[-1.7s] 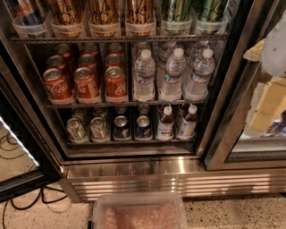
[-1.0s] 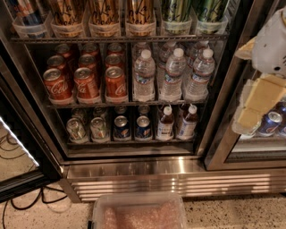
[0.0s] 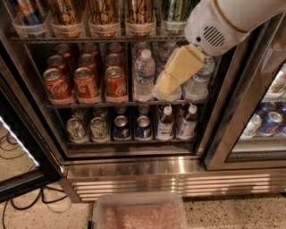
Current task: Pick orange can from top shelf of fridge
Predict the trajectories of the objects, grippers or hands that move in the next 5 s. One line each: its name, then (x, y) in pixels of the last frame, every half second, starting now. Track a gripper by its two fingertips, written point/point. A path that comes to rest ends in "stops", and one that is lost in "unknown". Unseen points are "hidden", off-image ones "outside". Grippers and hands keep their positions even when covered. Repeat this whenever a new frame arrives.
robot gripper: (158, 95)/(189, 29) (148, 104)/(184, 39) (138, 113)/(179, 49) (120, 128)/(171, 65) (111, 114)/(167, 52) (103, 103)/(162, 42) (94, 101)/(155, 42) (84, 98)/(146, 40) (76, 93)/(137, 37) (77, 88)/(132, 37) (74, 79)/(126, 34)

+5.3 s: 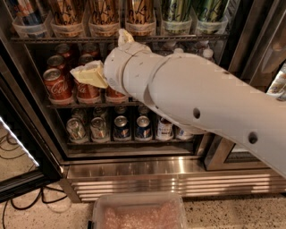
robot gripper: (72, 72)/(122, 31) (72, 58)/(118, 24) (68, 60)/(125, 19) (68, 54)/(122, 17) (70, 38)/(108, 16) (72, 38)/(110, 17) (74, 37)/(114, 17) (74, 36)/(112, 17) (74, 30)/(110, 11) (72, 22)/(110, 4) (73, 16)/(111, 0)

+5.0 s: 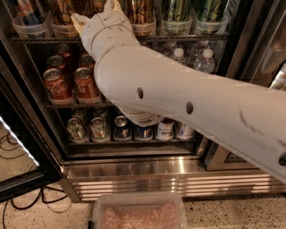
robot gripper: (73, 16)/(111, 0) (75, 16)/(113, 0) (75, 15)/(112, 0) (75, 15)/(112, 0) (75, 15)/(113, 0) (76, 13)/(114, 0) (78, 11)/(116, 0) (81, 9)/(119, 0) (83, 8)/(120, 0) (82, 8)/(118, 0) (82, 8)/(117, 0)

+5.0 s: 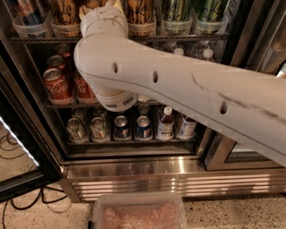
orange LaCroix can: (100, 12) (99, 7) (99, 1) hidden (96, 4) (97, 7) (97, 10) (100, 20) (111, 20) (125, 15) (128, 18)
robot gripper: (82, 8)/(117, 0) (82, 3)/(116, 0) (81, 0)/(115, 0) (78, 0)/(113, 0) (75, 0)/(112, 0) (76, 0)/(112, 0) (74, 2)/(111, 0) (80, 13)/(115, 3) (92, 13)/(126, 3) (108, 8)/(140, 1) (109, 13)/(143, 4)

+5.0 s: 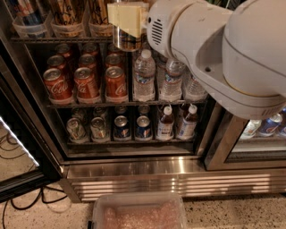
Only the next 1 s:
orange LaCroix can: (128, 18) (138, 32) (148, 51)
robot gripper: (109, 13)/(143, 4) (121, 29)/(154, 20) (133, 51)/(165, 41)

